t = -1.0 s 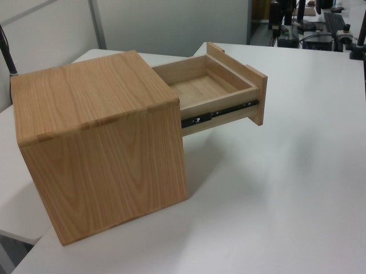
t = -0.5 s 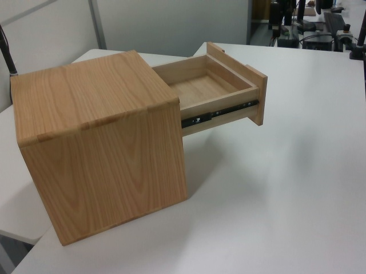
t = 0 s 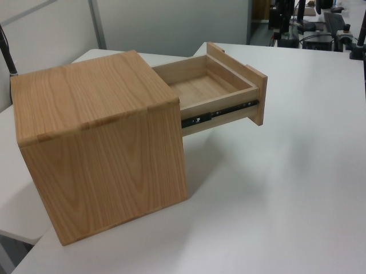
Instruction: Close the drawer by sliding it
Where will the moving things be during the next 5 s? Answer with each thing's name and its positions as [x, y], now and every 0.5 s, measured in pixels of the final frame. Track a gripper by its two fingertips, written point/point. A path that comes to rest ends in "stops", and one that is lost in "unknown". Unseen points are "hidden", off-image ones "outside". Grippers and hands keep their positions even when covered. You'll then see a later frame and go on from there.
wooden drawer: [209, 89] [209, 89] [208, 89] [193, 93] [160, 101] hidden hidden hidden hidden hidden hidden
gripper: [285, 32]/[278, 39] [279, 45]/[278, 45] [258, 74]/[258, 75] [234, 81]/[234, 81] [200, 91]/[200, 91] [172, 98]/[172, 98] [167, 98]/[167, 98] [186, 104]/[186, 104] [241, 76]/[241, 77] [274, 49]/[274, 49] [283, 44]/[279, 48]

